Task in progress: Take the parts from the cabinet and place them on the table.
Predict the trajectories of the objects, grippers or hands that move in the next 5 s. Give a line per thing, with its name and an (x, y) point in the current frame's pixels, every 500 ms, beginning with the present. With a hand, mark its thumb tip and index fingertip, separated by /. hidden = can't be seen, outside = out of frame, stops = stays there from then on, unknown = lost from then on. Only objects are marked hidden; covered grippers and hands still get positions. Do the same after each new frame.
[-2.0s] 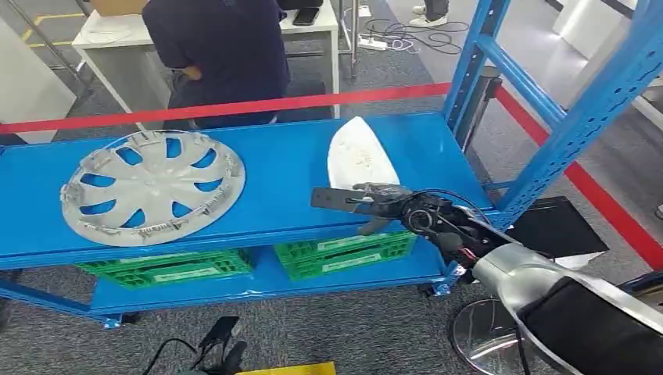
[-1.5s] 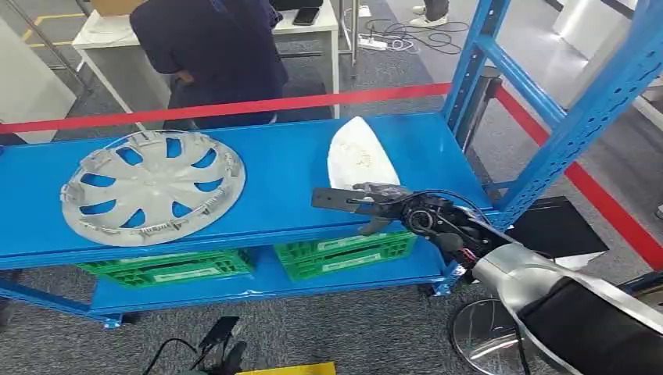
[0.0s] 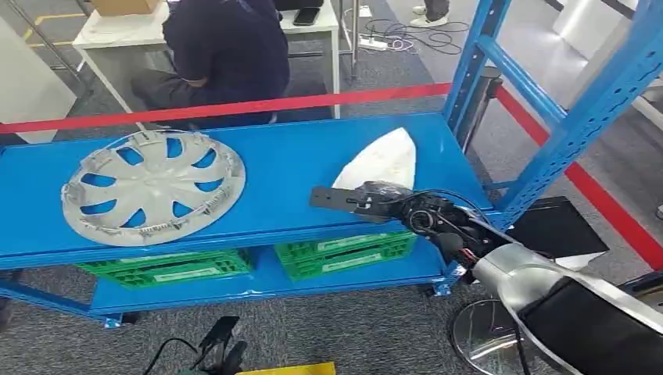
white side-mirror cover: (376, 171) (396, 175) (400, 176) (402, 176) (410, 175) (412, 175) (416, 179) (420, 188) stops
right robot hand: (358, 215)/(356, 191) (359, 215)/(358, 191) (359, 214)/(358, 191) (362, 214)/(360, 191) (367, 212)/(368, 189) (369, 212)/(370, 188) (374, 217)/(375, 189) (373, 227)/(373, 187) (373, 230)/(372, 187) (374, 230)/(372, 188) (376, 225)/(375, 190)

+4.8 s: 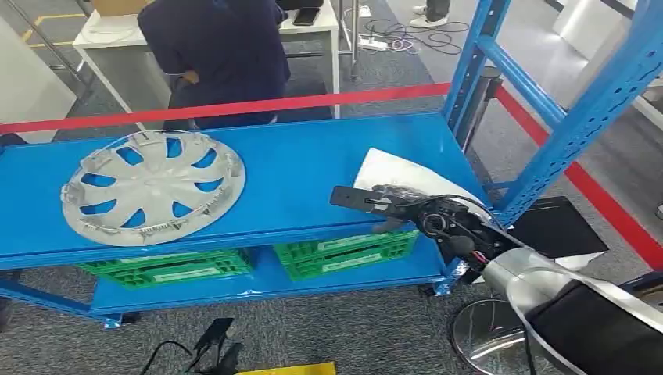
white side-mirror cover: (416, 189) (417, 193) (416, 196) (405, 197) (400, 198) (399, 199) (398, 198) (397, 196) stops
right robot hand: (374, 230)/(372, 189) (378, 218)/(380, 193) (378, 218)/(380, 193) (374, 224)/(378, 190) (373, 227)/(377, 190) (373, 228)/(376, 190) (376, 223)/(380, 184) (382, 210)/(395, 169) (389, 196)/(410, 154) (399, 189)/(425, 145) (415, 188)/(441, 146)

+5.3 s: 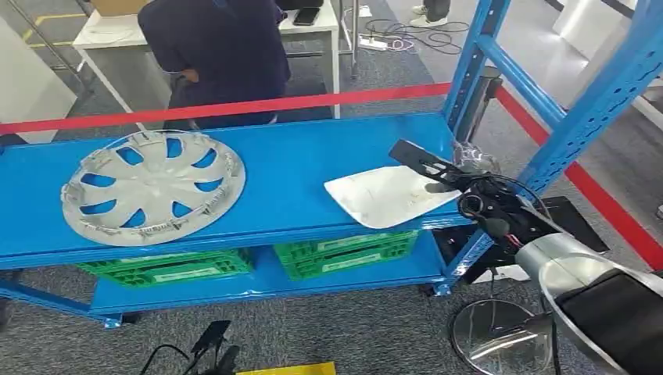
right robot hand: (425, 187)/(452, 146) (430, 187)/(450, 151) (435, 186)/(448, 156) (440, 185)/(446, 161) (432, 190)/(448, 157) (425, 195)/(449, 156) (421, 199)/(443, 163) (414, 199)/(446, 168) (418, 193)/(449, 171) (433, 187)/(438, 177) (435, 185)/(433, 179)

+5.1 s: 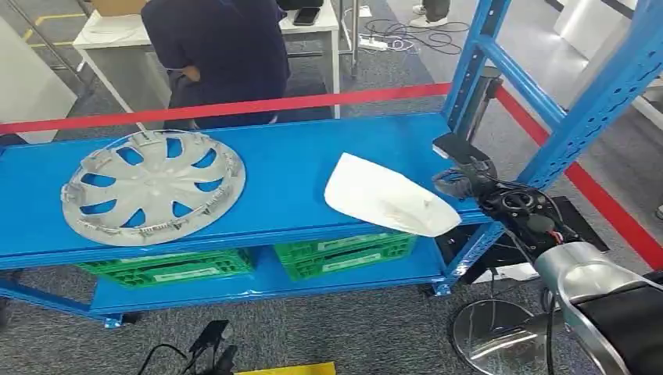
right robot hand: (435, 184)/(433, 179) (426, 188)/(436, 177) (418, 192)/(439, 174) (414, 191)/(438, 171) (413, 186)/(435, 169) (411, 184)/(431, 168) (403, 192)/(426, 174) (396, 198)/(416, 179) (393, 199)/(412, 181) (401, 199)/(414, 187) (407, 200)/(415, 192)

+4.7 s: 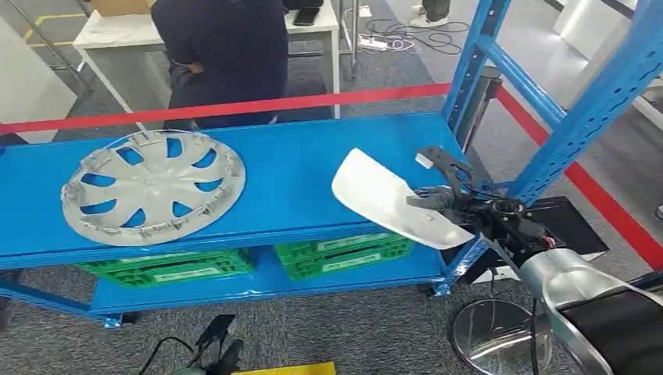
white side-mirror cover: (397, 202) (404, 199) (407, 195) (383, 169) (353, 136) (294, 153) (232, 181) (190, 205) (169, 219) (152, 229) (131, 244)
right robot hand: (406, 200)/(415, 192) (407, 200)/(415, 192) (407, 198)/(415, 191) (383, 173)/(393, 164) (353, 142)/(364, 130) (296, 160)/(304, 146) (238, 188)/(241, 173) (198, 212)/(197, 195) (179, 224)/(177, 207) (166, 232)/(163, 214) (149, 234)/(146, 213)
left robot hand: (241, 341)/(229, 351) (241, 341)/(228, 351) (240, 339)/(228, 350) (239, 341)/(227, 351) (238, 343)/(226, 353) (238, 343)/(226, 353) (239, 343)/(227, 352) (239, 341)/(227, 351) (238, 341)/(226, 350) (234, 335)/(219, 342) (241, 335)/(218, 343)

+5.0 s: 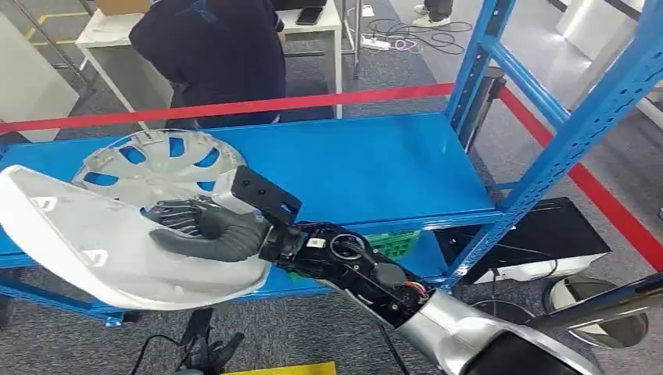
white side-mirror cover: (131, 244) (135, 251) (137, 257) (137, 257) (137, 257) (143, 249) (158, 235) (172, 221) (180, 213) stops
right robot hand: (149, 234)/(146, 213) (152, 237)/(147, 216) (154, 241)/(148, 221) (153, 242)/(148, 221) (154, 242)/(148, 221) (161, 237)/(155, 217) (173, 228)/(169, 209) (186, 220)/(184, 200) (193, 215)/(192, 195) stops
left robot hand: (241, 335)/(218, 343) (251, 347)/(222, 345) (252, 349)/(224, 346) (251, 350)/(223, 346) (252, 352)/(223, 348) (253, 355)/(225, 351) (252, 359)/(224, 355) (251, 362)/(223, 360) (258, 366)/(225, 364) (277, 369)/(232, 367) (296, 372)/(238, 371)

